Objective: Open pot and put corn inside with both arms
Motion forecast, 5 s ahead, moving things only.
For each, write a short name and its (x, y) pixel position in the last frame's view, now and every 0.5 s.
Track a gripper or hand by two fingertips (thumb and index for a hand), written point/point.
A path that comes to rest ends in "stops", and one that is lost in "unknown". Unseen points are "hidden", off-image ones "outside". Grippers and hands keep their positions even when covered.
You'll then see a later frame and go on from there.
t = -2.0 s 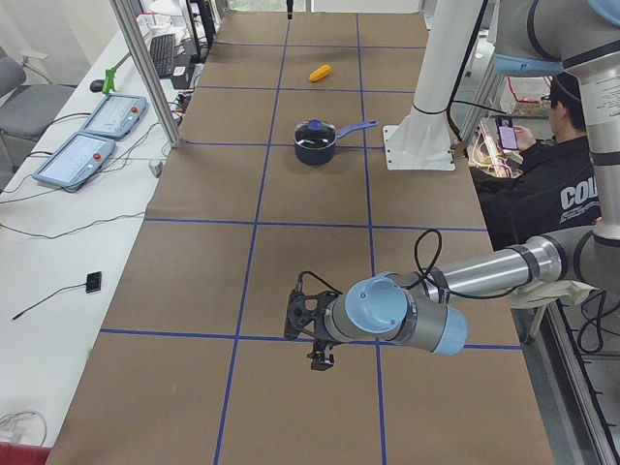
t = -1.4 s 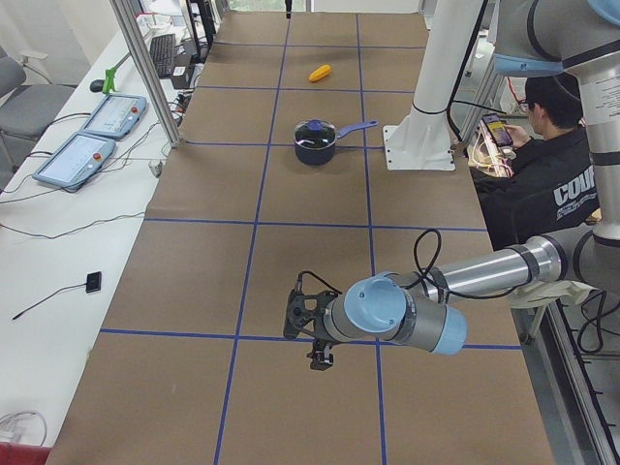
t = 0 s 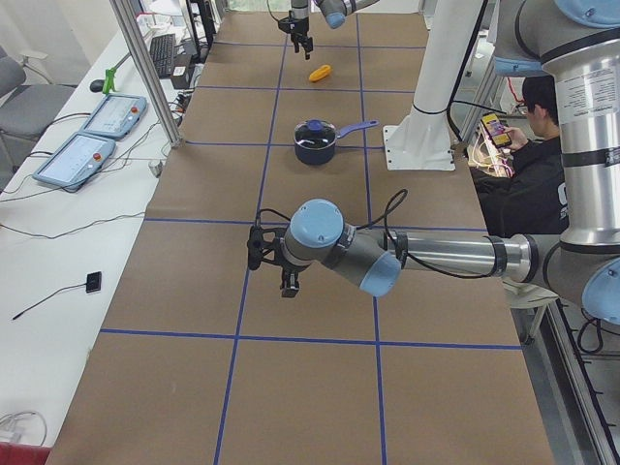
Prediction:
yellow corn cob: (320, 73) (320, 73) (320, 73) (320, 73) hidden hidden hidden hidden hidden (294, 63) (294, 63)
human hand: (507, 134)/(505, 128) (516, 142)/(514, 136) (526, 150)/(523, 144) (536, 158)/(533, 152) (570, 177)/(569, 169) (590, 188)/(591, 179) outside outside outside outside outside
robot's left gripper: (283, 288)/(285, 253) (297, 231)/(294, 200) (297, 194)/(292, 166) (298, 169)/(293, 143) (303, 155)/(297, 132) (304, 152)/(298, 129) (307, 148)/(301, 126) (311, 139)/(305, 119) (316, 132)/(311, 114) (314, 127)/(310, 111) (310, 129)/(306, 114)
robot's right gripper: (308, 61)/(298, 55) (316, 71)/(305, 64) (322, 74)/(310, 67) (324, 77)/(313, 71) (323, 79)/(315, 74) (323, 79)/(317, 76) (321, 78)/(316, 75) (307, 71)/(303, 68) (298, 67)/(293, 64) stops

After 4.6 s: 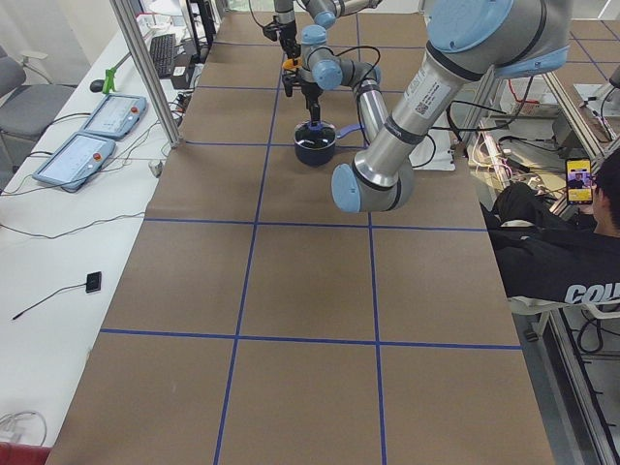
glass lid with blue knob: (315, 133) (315, 133) (315, 133) (315, 133) (316, 134) (318, 138) (321, 146) (322, 157) (313, 182) (305, 208) (301, 224)
yellow corn cob: (294, 63) (294, 63) (294, 63) (294, 63) (294, 63) (294, 66) (294, 70) (295, 78) (303, 94) (310, 111) (314, 122)
robot's left gripper: (314, 126)/(309, 110) (310, 130)/(306, 114) (314, 134)/(310, 118) (317, 137)/(314, 122) (317, 136)/(315, 126) (318, 132)/(316, 121) (326, 143)/(325, 131) (320, 165)/(321, 152) (309, 196)/(313, 182) (300, 219)/(305, 205) (300, 228)/(305, 213)
robot's right gripper: (297, 67)/(292, 64) (296, 67)/(292, 64) (296, 67)/(291, 64) (296, 68)/(291, 65) (296, 68)/(292, 65) (296, 68)/(291, 65) (293, 73)/(289, 70) (298, 87)/(294, 83) (306, 101)/(303, 97) (313, 121)/(310, 117) (315, 130)/(312, 125)

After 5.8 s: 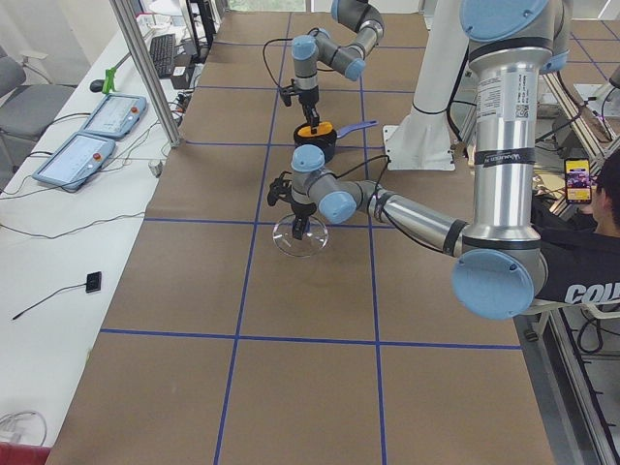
glass lid with blue knob: (300, 235) (299, 240) (298, 245) (297, 250) (296, 252) (295, 254) (295, 254) (295, 254) (295, 254) hidden hidden
yellow corn cob: (316, 130) (316, 136) (316, 143) (317, 149) stops
robot's left gripper: (299, 238)/(304, 223) (299, 243)/(304, 228) (297, 250)/(303, 234) (296, 253)/(301, 238) (294, 255)/(299, 241) (293, 257)/(299, 242) (293, 258)/(299, 240) (291, 249)/(299, 227) (273, 255)/(285, 231) (258, 300)/(276, 271) (259, 341)/(280, 309)
robot's right gripper: (314, 135)/(311, 130) (315, 138)/(309, 129) (313, 136)/(305, 125) (312, 135)/(304, 125) (311, 135)/(304, 125) (311, 135)/(303, 125) (307, 132)/(300, 122) (297, 112)/(292, 104) (282, 85)/(279, 78) (274, 56)/(271, 50) (277, 32)/(275, 26)

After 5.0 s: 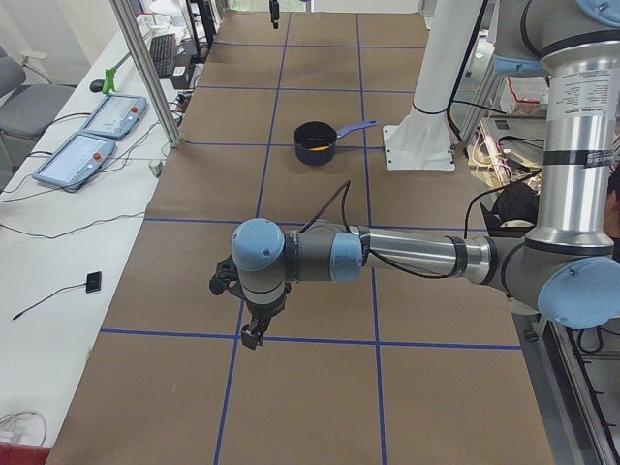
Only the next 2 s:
robot's left gripper: (259, 342)/(280, 309) (277, 361)/(294, 325) (288, 371)/(302, 333) stops
robot's right gripper: (277, 32)/(275, 26) (286, 17)/(284, 10) (292, 14)/(290, 6) (293, 13)/(293, 5) (295, 10)/(296, 2)

